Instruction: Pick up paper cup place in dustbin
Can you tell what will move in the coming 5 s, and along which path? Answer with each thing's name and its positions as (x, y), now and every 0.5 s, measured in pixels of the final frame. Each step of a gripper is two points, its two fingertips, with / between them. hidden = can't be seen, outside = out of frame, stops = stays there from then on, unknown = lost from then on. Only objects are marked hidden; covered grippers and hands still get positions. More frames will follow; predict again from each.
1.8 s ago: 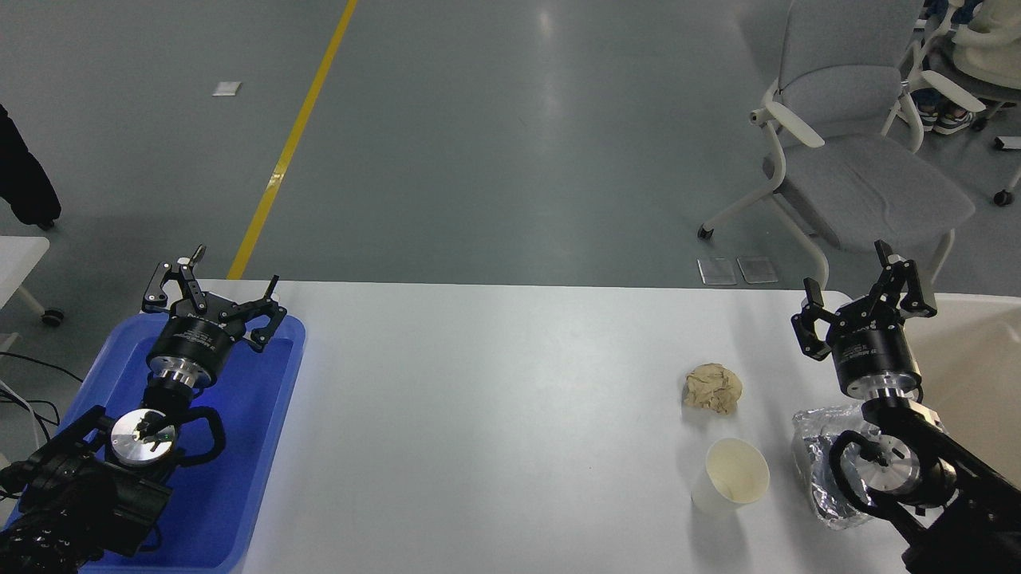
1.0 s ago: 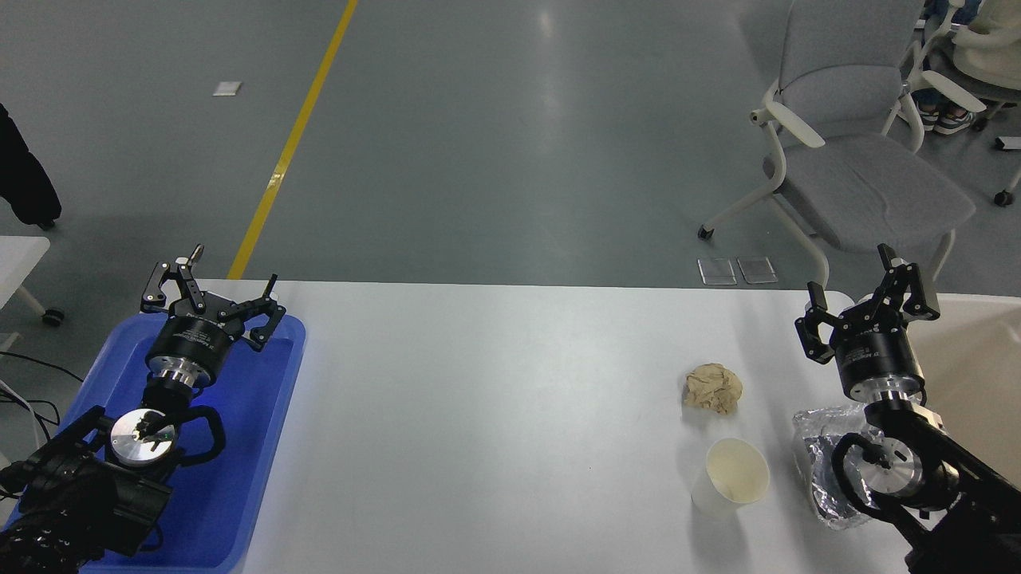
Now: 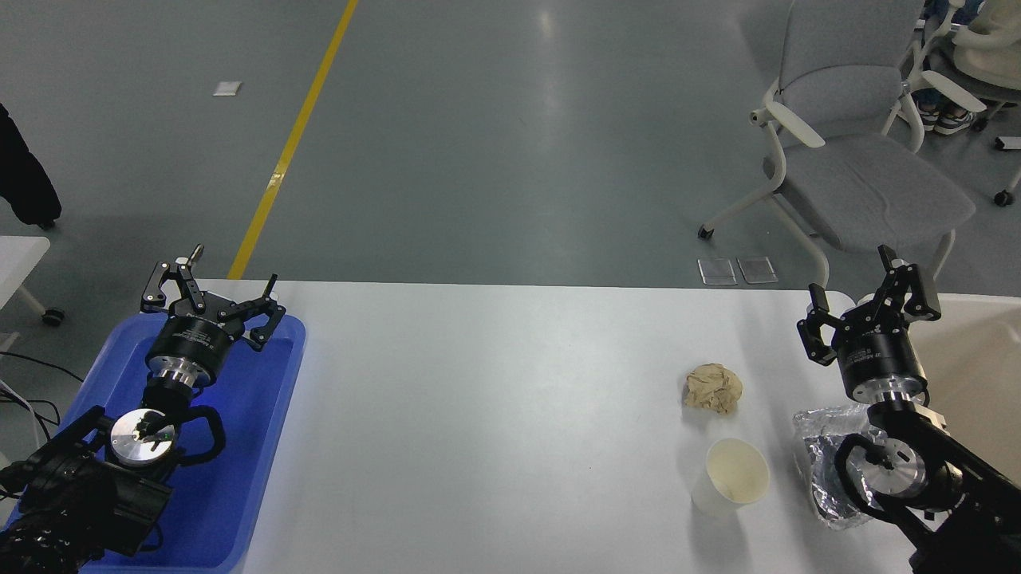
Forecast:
robot's right gripper: (877, 248)/(814, 284) (879, 245)/(817, 282) (817, 236)/(793, 288) (826, 228)/(848, 277) (875, 214)/(941, 244) (837, 216)/(913, 236) (785, 313)/(864, 318) (767, 373)/(845, 372) (755, 436)/(828, 437) (745, 471)/(813, 474) (764, 473)/(764, 473)

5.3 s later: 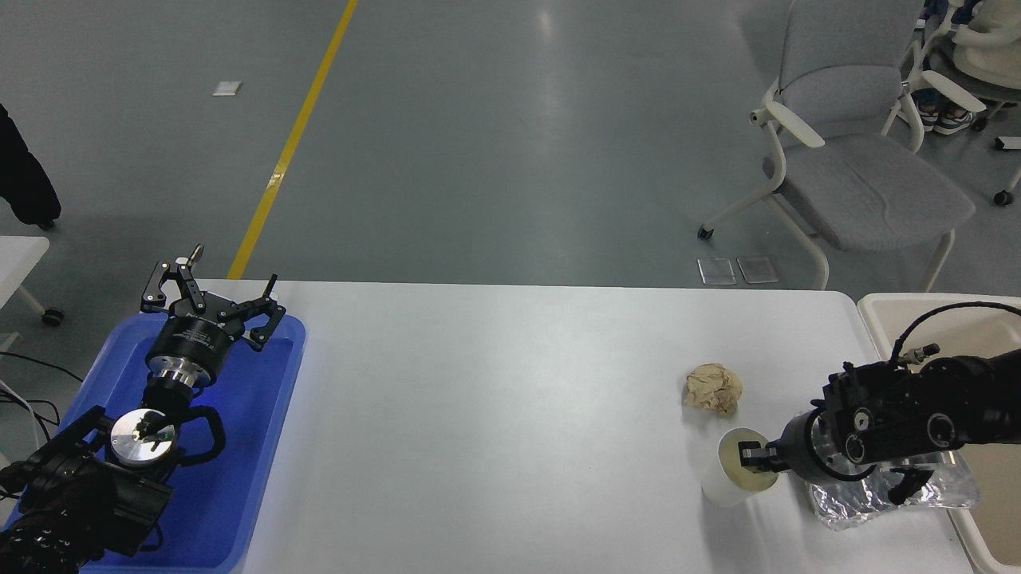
white paper cup: (737, 467) (751, 410) (781, 310) (814, 249) (884, 239) (985, 255) hidden hidden (1015, 408) hidden hidden
robot's right gripper: (762, 464)/(762, 464) (773, 422)/(773, 422) (801, 321)/(801, 321) (845, 244)/(845, 244) (878, 233)/(878, 233) (1019, 245)/(1019, 245) outside outside outside outside (1007, 385)/outside

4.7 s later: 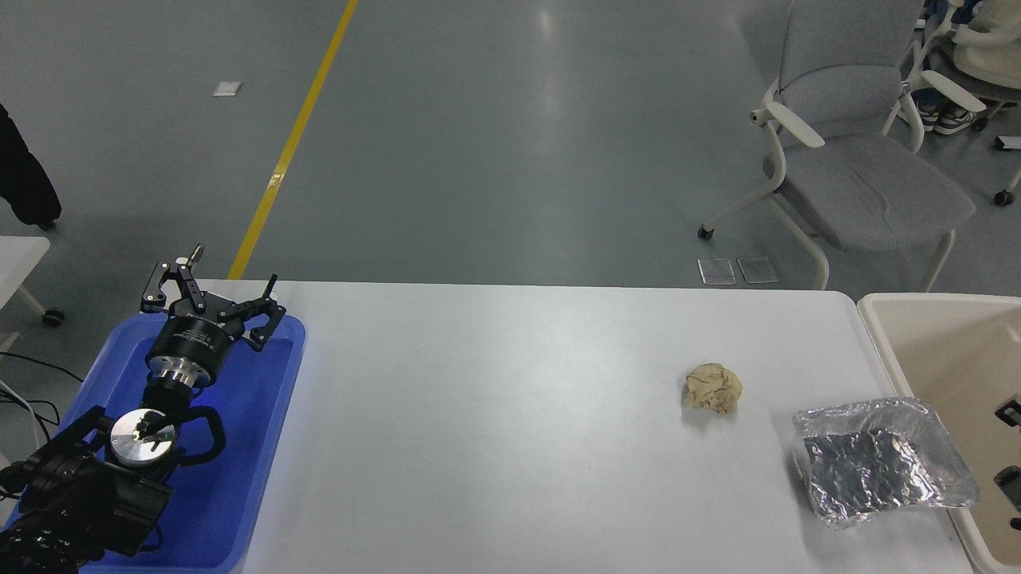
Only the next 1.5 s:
robot's right gripper: outside (970, 323)/outside (867, 198)/(934, 223) (777, 182)/(850, 196)

